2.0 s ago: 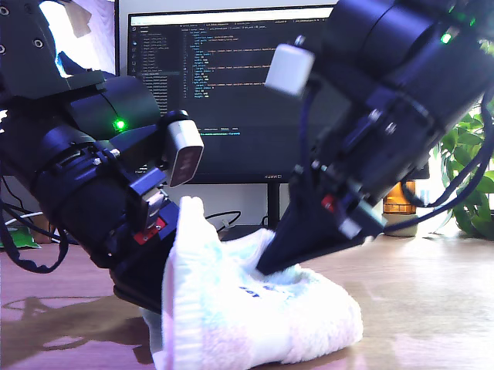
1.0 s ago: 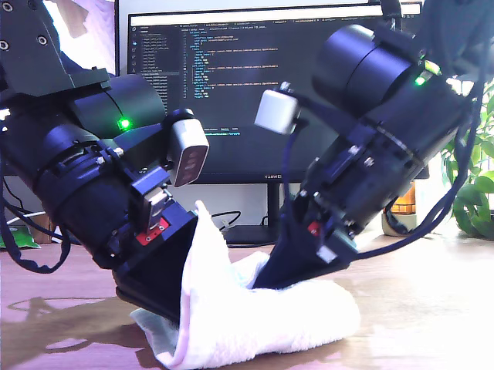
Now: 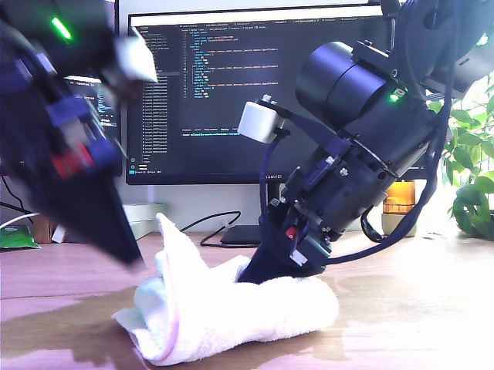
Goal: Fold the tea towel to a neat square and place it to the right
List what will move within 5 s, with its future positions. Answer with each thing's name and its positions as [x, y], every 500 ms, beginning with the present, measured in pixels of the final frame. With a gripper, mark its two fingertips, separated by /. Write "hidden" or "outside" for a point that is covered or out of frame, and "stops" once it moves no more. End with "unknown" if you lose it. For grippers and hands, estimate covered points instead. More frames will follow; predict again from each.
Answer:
white tea towel with pink edge: [222, 302] [222, 302] [223, 305] [227, 310] [229, 312] [241, 309] [253, 307] [256, 304] stops
left gripper: [144, 264]/[137, 267] [186, 218]/[179, 223] [211, 232]/[204, 237] [225, 285]/[218, 289] [233, 315]/[226, 319] [244, 311]/[237, 315] [258, 306]/[251, 311] [234, 198]/[226, 203] [194, 152]/[187, 157] [178, 139]/[170, 145] [172, 130]/[164, 136]
right gripper: [238, 291]/[233, 284] [238, 291]/[233, 284] [237, 290]/[232, 285] [235, 290]/[230, 285] [239, 288]/[234, 283] [252, 237]/[247, 233] [296, 213]/[290, 208] [310, 160]/[303, 156] [270, 211]/[262, 205] [250, 253]/[243, 247] [244, 280]/[237, 274]

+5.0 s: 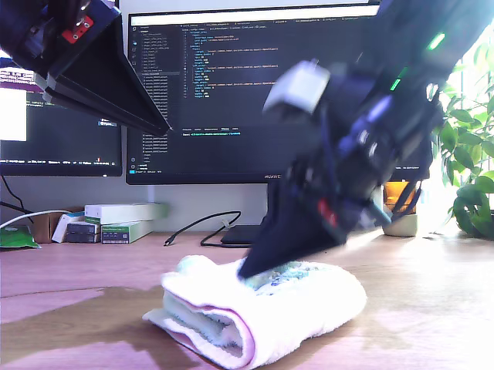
white tea towel with pink edge: [256, 304] [256, 307] [325, 264] [445, 267] [478, 273] [482, 277] [474, 282] stops
left gripper: [172, 130]/[164, 136] [172, 130]/[164, 136] [164, 138]/[156, 145] [164, 138]/[156, 145] [164, 138]/[156, 146] [166, 137]/[157, 145] [171, 133]/[162, 140] [188, 105]/[178, 112] [84, 128]/[78, 135] [36, 149]/[32, 155] outside
right gripper: [244, 280]/[237, 274] [242, 301]/[235, 295] [335, 260]/[329, 256] [455, 258]/[448, 256] outside outside outside outside outside outside outside

